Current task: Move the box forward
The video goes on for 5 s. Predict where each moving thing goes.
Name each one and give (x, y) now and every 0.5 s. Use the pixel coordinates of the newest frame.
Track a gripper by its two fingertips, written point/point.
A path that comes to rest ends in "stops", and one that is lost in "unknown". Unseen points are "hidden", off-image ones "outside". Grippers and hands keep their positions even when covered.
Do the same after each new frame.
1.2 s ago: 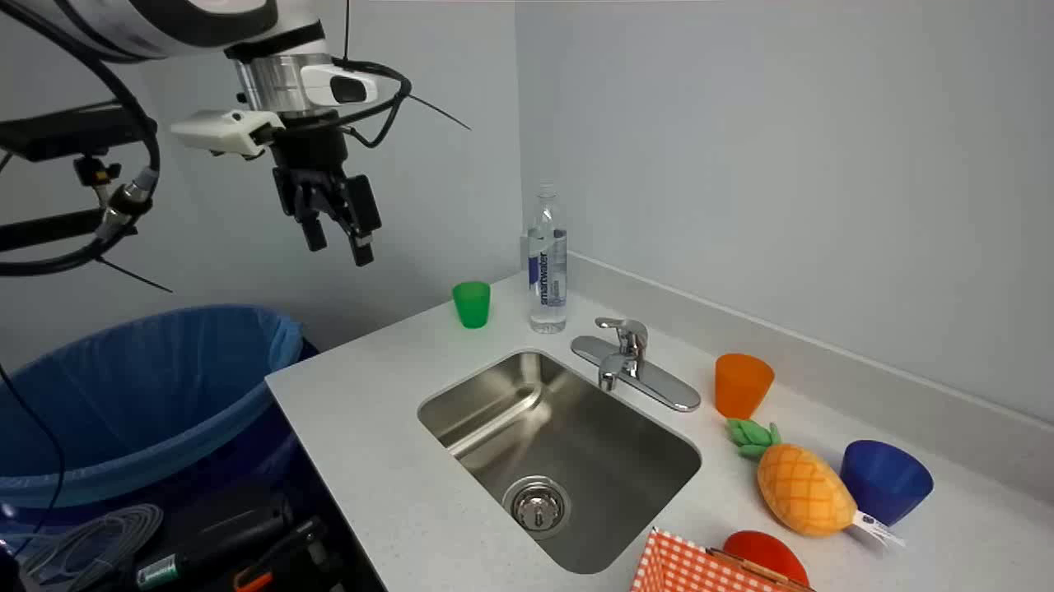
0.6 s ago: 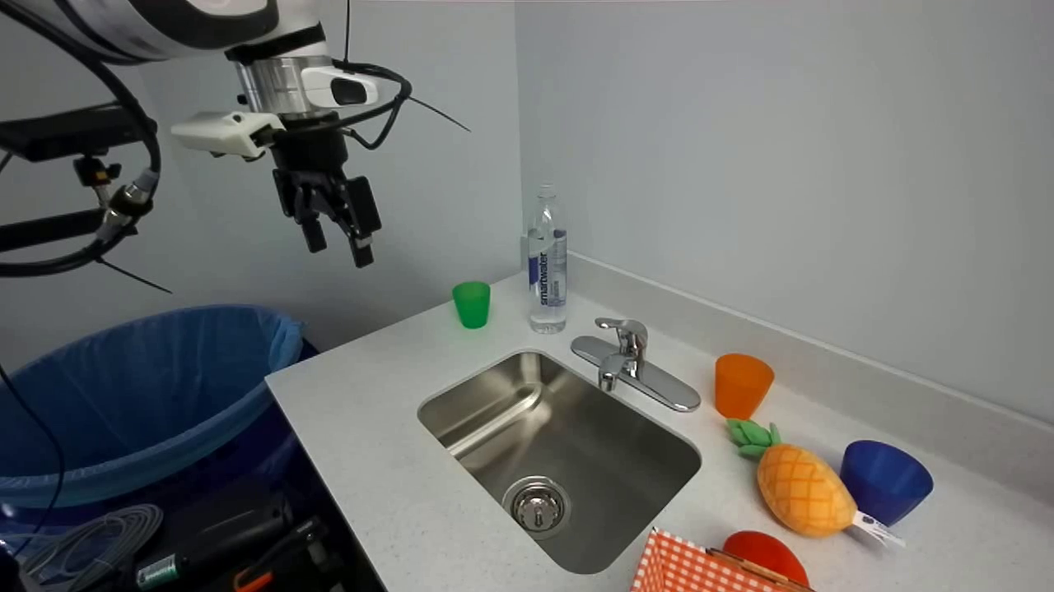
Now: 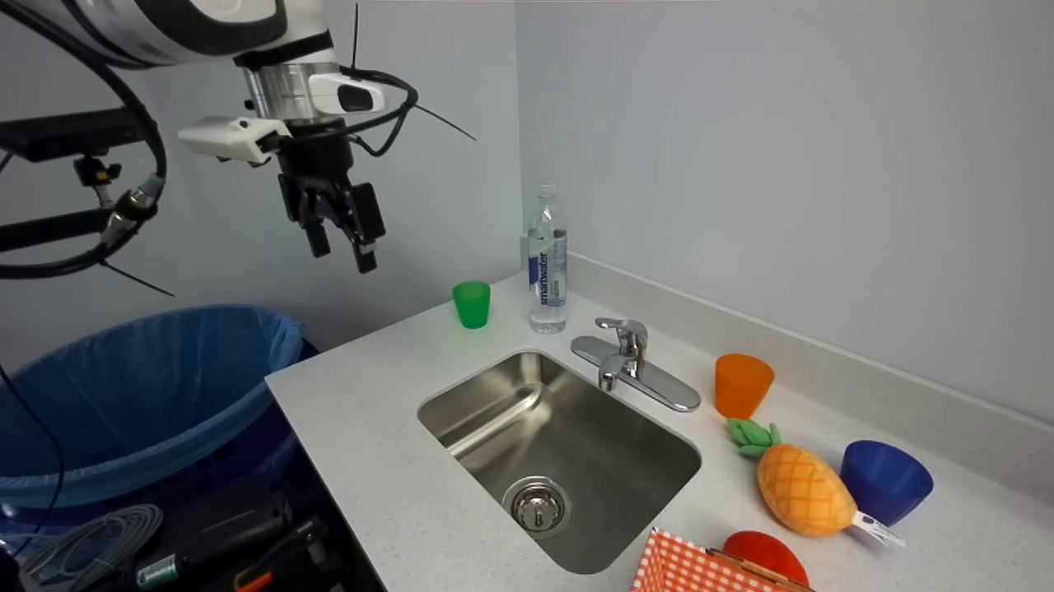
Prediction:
gripper: (368, 269)/(326, 255) (396, 294)/(357, 275) (448, 349)/(415, 320) (507, 390)/(473, 350) (508, 390)/(474, 350) (510, 400)/(477, 358) (598, 485)/(559, 422) (686, 590)/(625, 510) outside/(641, 568) outside outside

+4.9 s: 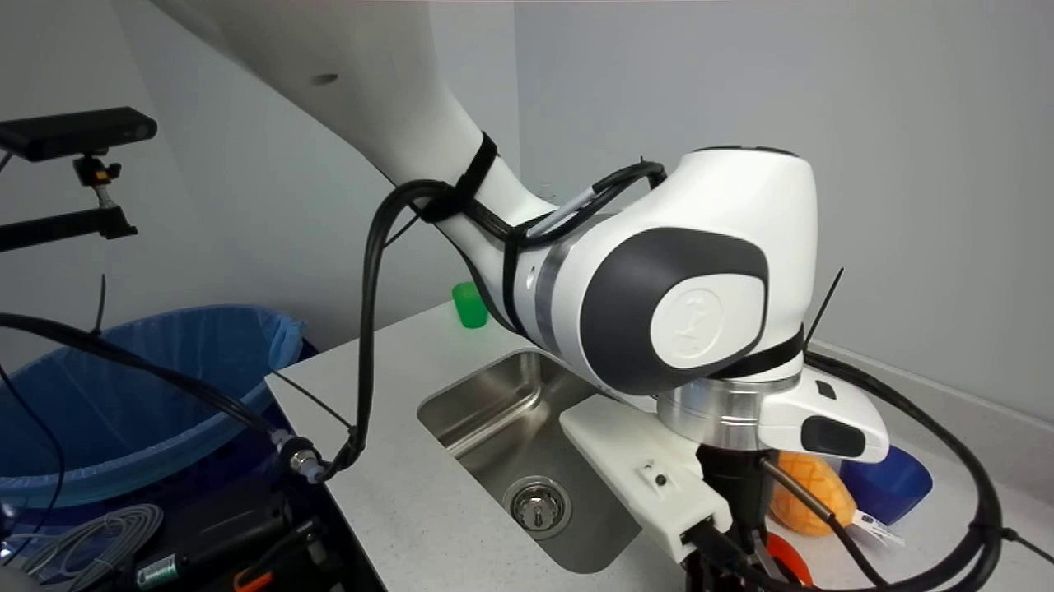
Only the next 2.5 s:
orange checkered box: hidden (793, 590) (832, 590) (863, 571) (873, 564) (873, 564)
red round toy: (769, 569) (772, 561) (769, 539) (749, 513) (743, 505) (743, 505)
blue cup: (884, 482) (884, 482) (884, 482) (879, 463) stops
gripper: outside outside/(770, 590) (836, 544)/(829, 538) (854, 482)/(847, 477) (881, 476)/(831, 442) (911, 450)/(820, 400)

